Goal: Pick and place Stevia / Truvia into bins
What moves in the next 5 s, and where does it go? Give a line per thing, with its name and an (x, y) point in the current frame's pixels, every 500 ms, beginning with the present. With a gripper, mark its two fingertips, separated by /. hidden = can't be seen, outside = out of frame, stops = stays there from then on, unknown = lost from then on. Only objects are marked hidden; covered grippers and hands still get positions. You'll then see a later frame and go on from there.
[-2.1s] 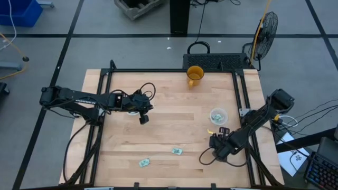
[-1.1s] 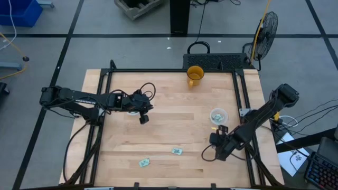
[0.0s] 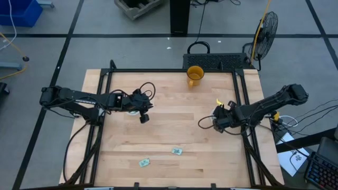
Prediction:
green sweetener packet: (144, 163) (144, 163) (144, 163) (144, 163) (144, 163) (144, 163) (144, 163) (144, 162) (145, 161) (140, 136) (134, 109)
robot's left gripper: (152, 105)/(153, 106) (152, 105)/(153, 106) (153, 108)/(153, 109) (155, 119)/(155, 120) (148, 148)/(147, 150) (149, 156)/(149, 158) (147, 159)/(146, 164) (146, 158)/(145, 163) (146, 159)/(146, 159) (146, 133)/(146, 134) (134, 108)/(134, 108)
robot's right gripper: (221, 115)/(221, 115) (217, 117)/(219, 114) (211, 115)/(213, 113) (196, 113)/(197, 111) (195, 113)/(196, 110) (194, 115)/(194, 112) (193, 114)/(194, 111) (193, 114)/(194, 111) (193, 114)/(194, 111) (192, 111)/(193, 108) (192, 110)/(193, 107)

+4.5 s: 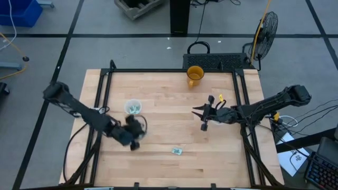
green sweetener packet: (140, 136) (134, 109) hidden hidden hidden hidden hidden (135, 110) stops
robot's left gripper: (146, 133)/(146, 134) (134, 108)/(134, 108) (133, 102)/(134, 103) (136, 107)/(136, 107) (135, 107)/(136, 107) (135, 106)/(137, 109) (137, 107)/(140, 110) (154, 100)/(156, 103) stops
robot's right gripper: (192, 111)/(193, 108) (192, 110)/(193, 107) (192, 110)/(193, 107) (191, 114)/(192, 111) (191, 114)/(192, 111) (190, 122)/(190, 119) (185, 138)/(183, 132) (177, 152)/(175, 146) (175, 150)/(174, 145) (176, 150)/(174, 146) (174, 146)/(174, 146)

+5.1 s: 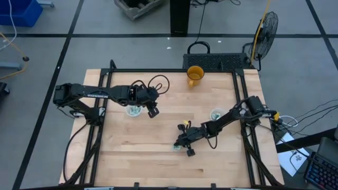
green sweetener packet: (177, 147) (196, 129) (211, 117) (214, 118) stops
robot's left gripper: (155, 99)/(157, 103) (155, 99)/(157, 103) (155, 99)/(157, 103) (155, 99)/(157, 103) (155, 99)/(157, 103) (156, 99)/(158, 103) (154, 99)/(156, 103) (129, 88)/(131, 92) (103, 85)/(104, 88) (100, 87)/(100, 91) (120, 94)/(120, 98)
robot's right gripper: (174, 145)/(174, 145) (190, 128)/(190, 128) (209, 114)/(209, 114) (215, 114)/(215, 114) (216, 117)/(216, 116) (213, 118)/(215, 115) (214, 125)/(214, 123) (222, 119)/(222, 116) (225, 124)/(223, 121) (229, 122)/(228, 118) (223, 125)/(221, 122)

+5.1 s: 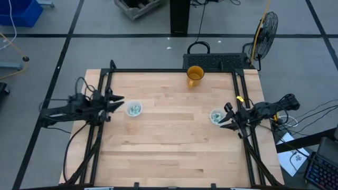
robot's left gripper: (124, 97)/(124, 102) (131, 103)/(131, 107) stops
robot's right gripper: (222, 126)/(220, 123) (218, 126)/(217, 123) (217, 127)/(216, 124) (214, 124)/(213, 121) stops

